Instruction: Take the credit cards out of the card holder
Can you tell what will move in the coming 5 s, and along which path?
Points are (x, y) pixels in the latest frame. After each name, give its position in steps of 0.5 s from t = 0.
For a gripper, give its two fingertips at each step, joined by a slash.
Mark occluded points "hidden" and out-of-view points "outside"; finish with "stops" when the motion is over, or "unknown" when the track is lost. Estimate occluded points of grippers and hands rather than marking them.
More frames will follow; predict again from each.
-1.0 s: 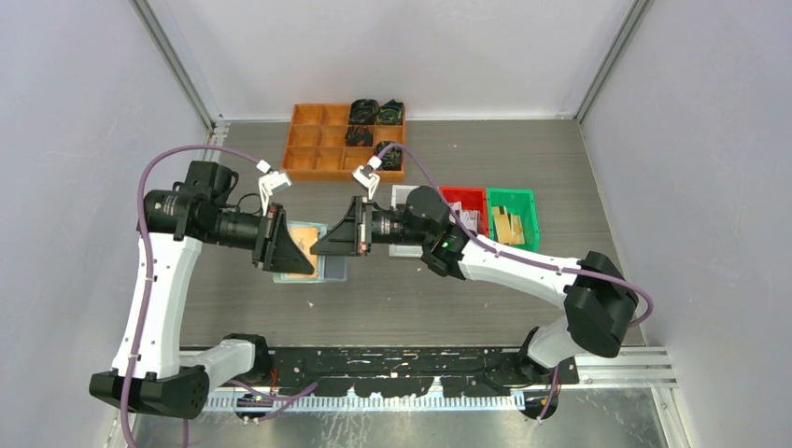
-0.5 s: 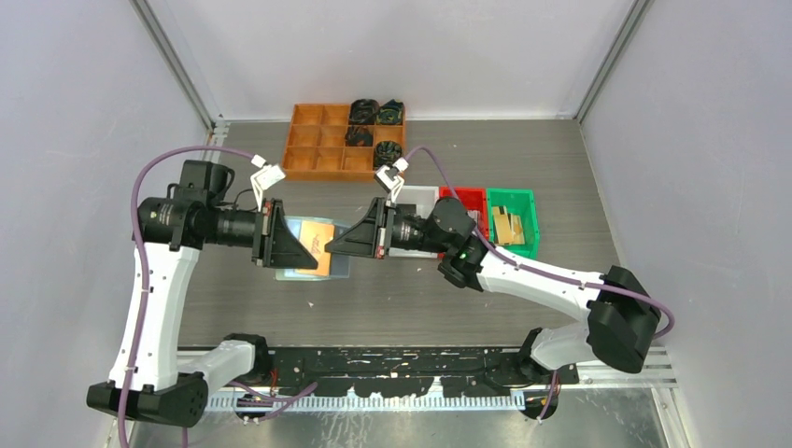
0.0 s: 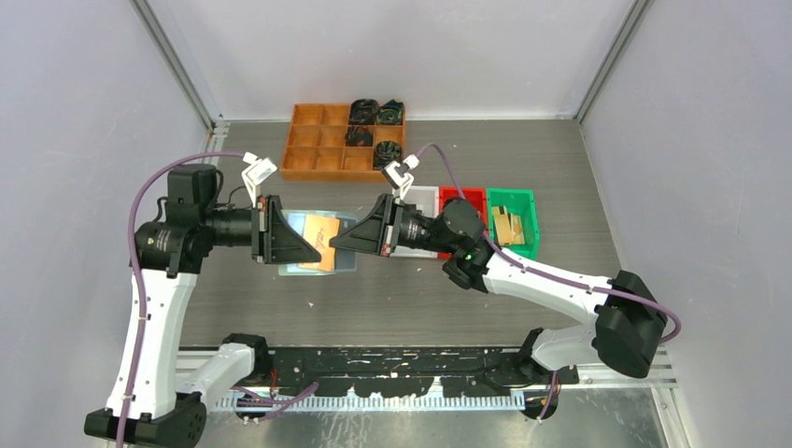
pale green card holder: (317, 243) (316, 241) (315, 243) (320, 246) (315, 245) (319, 244) (318, 246) (311, 244) (297, 244) (299, 256) (324, 282)
orange credit card: (319, 244) (318, 243) (320, 244) (328, 247) (328, 244) (329, 244) (356, 241) (422, 233) (507, 229) stops
robot's left gripper: (321, 252)/(321, 254) (320, 253)/(321, 254) (319, 253)/(320, 254) (319, 251)/(320, 256) (319, 249)/(320, 250) (319, 249)/(319, 251) (319, 250)/(319, 251) (315, 249)/(316, 251) (295, 251)/(297, 254) (295, 261)/(297, 264) (324, 285)/(325, 288)
robot's right gripper: (331, 241)/(331, 241) (332, 242)/(332, 242) (328, 240)/(328, 240) (339, 246)/(339, 246) (340, 246)/(339, 247) (338, 238)/(336, 239) (361, 237)/(361, 237) (434, 213)/(434, 213) (513, 226)/(513, 226) (517, 221)/(517, 221) (504, 215)/(504, 215)

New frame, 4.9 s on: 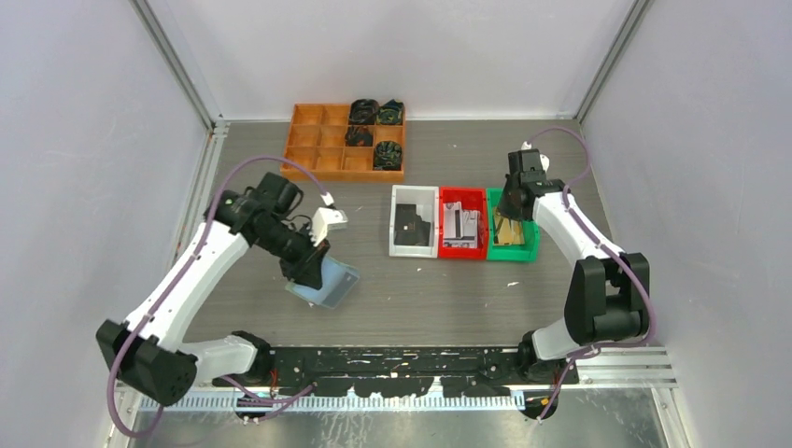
pale green card holder: (323, 282) (332, 280) (327, 263) (327, 263) (328, 268) (324, 257) stops
robot's left gripper: (321, 283)/(322, 286) (324, 270)/(325, 273) (315, 238)/(320, 251) (322, 248)/(333, 265) (326, 267)/(337, 284) (324, 260)/(335, 274) (306, 214)/(331, 241) (268, 228)/(300, 237) (269, 222)/(301, 227) (268, 229)/(300, 232) (263, 216)/(296, 217)
robot's right gripper: (505, 215)/(505, 215) (499, 211)/(514, 216) (495, 193)/(522, 206) (487, 190)/(515, 206) (483, 187)/(511, 203) (483, 190)/(509, 208) (513, 184)/(542, 207) (544, 205)/(572, 231) (540, 218)/(569, 241) (522, 206)/(554, 222) (515, 211)/(547, 223)

